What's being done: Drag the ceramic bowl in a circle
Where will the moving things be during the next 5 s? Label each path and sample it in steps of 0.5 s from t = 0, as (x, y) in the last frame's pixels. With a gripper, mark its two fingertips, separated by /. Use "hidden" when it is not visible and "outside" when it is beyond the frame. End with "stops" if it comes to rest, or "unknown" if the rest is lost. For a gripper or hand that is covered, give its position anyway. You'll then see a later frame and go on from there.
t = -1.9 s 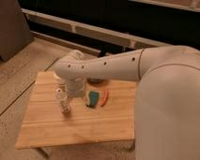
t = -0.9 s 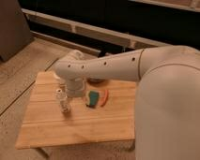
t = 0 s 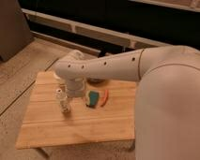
robot's right gripper: (69, 106)/(89, 103) (69, 96)/(88, 94) (69, 94)/(89, 92) (72, 89)/(91, 87) (75, 80)/(93, 77) (82, 79)/(99, 78) (85, 76)/(103, 75) (95, 69)/(112, 71) (99, 71)/(114, 73) (99, 71)/(114, 74) (101, 71)/(114, 76)

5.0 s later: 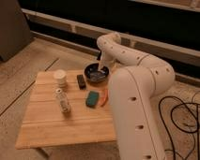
robot's right gripper: (101, 71)/(114, 76) (101, 77)/(114, 80) (99, 78)/(111, 81) (100, 83)/(109, 86) (101, 83)/(108, 86) (101, 83)/(108, 86) (101, 83)/(108, 86) (99, 81)/(106, 84) (104, 80)/(110, 82) (103, 81)/(109, 84) (102, 82)/(109, 84)

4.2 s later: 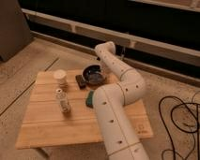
dark ceramic bowl: (94, 75) (95, 75) (95, 75) (95, 75) (93, 76) (92, 77) (97, 79) (107, 77) (95, 75) (89, 75) (87, 75)
small black box: (80, 82) (80, 82) (80, 82) (80, 82) (79, 82) (79, 83) (78, 83) (78, 83) (78, 83) (77, 84) (75, 84)
robot's right gripper: (105, 80)/(111, 82) (102, 82)/(109, 84) (102, 82)/(109, 85) (102, 82)/(109, 84) (105, 82)/(106, 83) (102, 83)/(103, 83) (111, 85)/(112, 86) (115, 84)/(116, 85) (103, 81)/(104, 81) (96, 79)/(97, 79) (97, 79)/(98, 79)

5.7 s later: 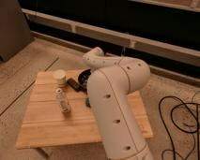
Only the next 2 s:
dark ceramic bowl: (90, 79) (95, 78) (94, 78) (89, 76) (81, 79)
small black box: (74, 85) (74, 85) (74, 85) (74, 85) (68, 87)
robot's right gripper: (102, 84)/(103, 84) (106, 82)/(107, 82) (106, 82)/(107, 82) (99, 78)/(100, 78) (93, 83)/(94, 83)

